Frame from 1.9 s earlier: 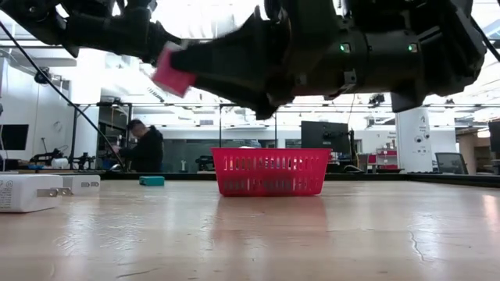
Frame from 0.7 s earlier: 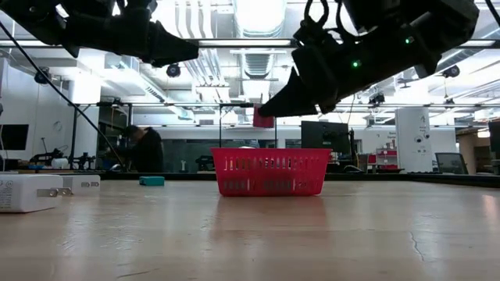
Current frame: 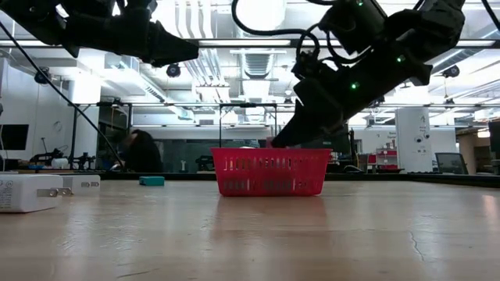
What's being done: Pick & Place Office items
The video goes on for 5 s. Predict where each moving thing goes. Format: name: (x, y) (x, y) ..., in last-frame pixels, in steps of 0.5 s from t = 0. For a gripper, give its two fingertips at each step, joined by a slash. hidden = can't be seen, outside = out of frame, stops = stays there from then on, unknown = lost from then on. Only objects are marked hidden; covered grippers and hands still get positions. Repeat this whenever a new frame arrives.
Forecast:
robot's left gripper: (199, 56)/(198, 51) (199, 56)/(198, 51) (199, 56)/(198, 51) (199, 56)/(198, 51) (199, 56)/(198, 51) (192, 81)/(190, 77) (173, 103)/(167, 101) (160, 139)/(145, 142) (167, 145)/(149, 151) (168, 157)/(149, 160) (160, 174)/(143, 176)
robot's right gripper: (274, 145)/(278, 145) (277, 153)/(281, 153) (278, 155)/(284, 155) (272, 149)/(278, 148) (250, 120)/(257, 120) (241, 104)/(243, 104) (264, 138)/(260, 131) (278, 101)/(273, 97) (330, 73)/(320, 74) (349, 73)/(336, 76) (352, 78)/(337, 81)

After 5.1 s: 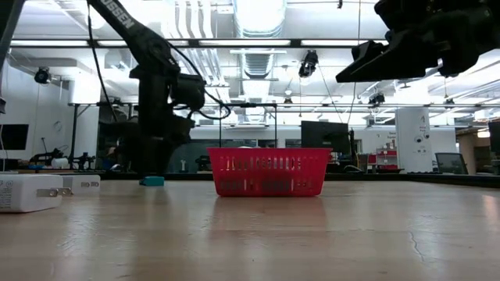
teal highlighter: (152, 181) (149, 181) (146, 181) (142, 181) (141, 181) (156, 173) (196, 153) (221, 128) (243, 102) (246, 84) (248, 83)
robot's left gripper: (159, 178)/(141, 179) (157, 183)/(138, 185) (154, 186)/(136, 188) (148, 186)/(137, 187) (145, 187)/(135, 188) (164, 178)/(155, 178) (201, 154)/(196, 152) (236, 125)/(233, 124) (250, 97)/(249, 96) (250, 77)/(252, 77) (250, 75)/(252, 76)
robot's right gripper: (352, 78)/(337, 81) (352, 79)/(338, 82) (352, 79)/(338, 82) (351, 78)/(337, 80) (351, 78)/(337, 80) (351, 77)/(336, 79) (351, 77)/(337, 79) (352, 74)/(336, 76) (348, 66)/(333, 69) stops

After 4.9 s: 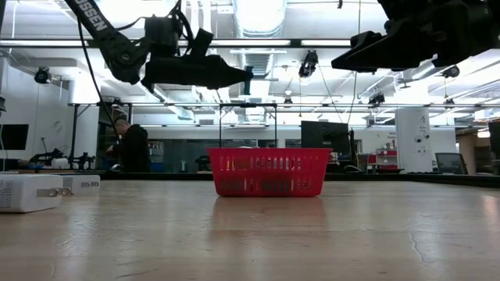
teal highlighter: (248, 80) (250, 92) (253, 103) (255, 112) (255, 119) (254, 127) (251, 140) hidden hidden hidden hidden
robot's left gripper: (250, 75)/(252, 76) (250, 75)/(252, 76) (256, 90)/(258, 91) (257, 105)/(261, 105) (260, 118)/(263, 117) (257, 123)/(260, 122) (253, 145)/(256, 145) (256, 156)/(258, 156) (253, 158)/(255, 159) stops

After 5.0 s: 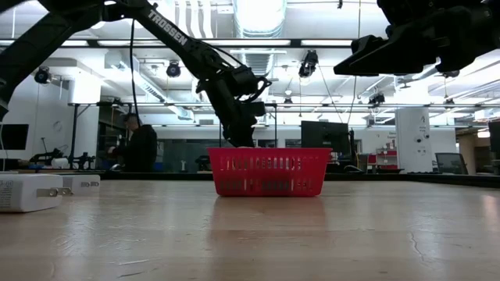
robot's left gripper: (252, 159)/(254, 159) (249, 164)/(251, 164) (252, 160)/(255, 161) (254, 152)/(257, 153) (262, 114)/(263, 113) (223, 96)/(218, 92) (172, 126)/(163, 120) (128, 137)/(110, 131) (104, 153)/(84, 148) (90, 171)/(70, 167) (88, 176)/(67, 173)

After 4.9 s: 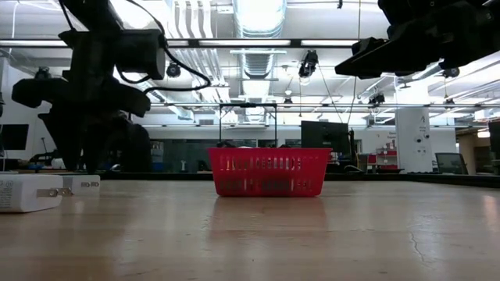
white wall charger: (79, 184) (74, 184) (77, 184) (78, 184) (95, 184) (107, 184) (112, 183) (111, 183) (110, 182) (115, 184) (125, 181)
robot's left gripper: (91, 174)/(72, 171) (71, 193)/(50, 190) (92, 192)/(78, 190) (90, 193)/(79, 191) (110, 192)/(99, 192) (123, 190)/(113, 190) (135, 188)/(127, 188) (136, 189)/(129, 190) (133, 183)/(120, 180) (118, 189)/(106, 186) (119, 193)/(114, 193)

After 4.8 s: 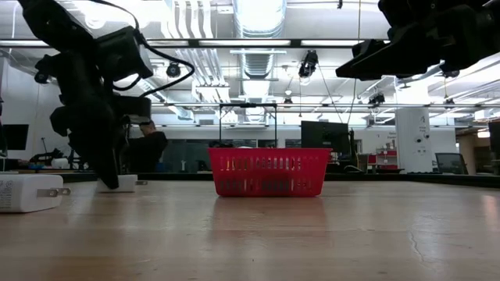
white wall charger: (118, 183) (137, 179) (158, 168) (179, 145) (193, 121) (202, 96) (203, 79) (223, 82) (242, 105) (241, 120) (238, 128)
robot's left gripper: (117, 192)/(111, 191) (128, 188)/(123, 190) (158, 176)/(155, 177) (182, 151)/(181, 152) (198, 125)/(198, 125) (205, 102)/(206, 101) (206, 86)/(205, 82) (225, 82)/(225, 79) (246, 113)/(244, 111) (247, 129)/(243, 127) (243, 137)/(237, 135)

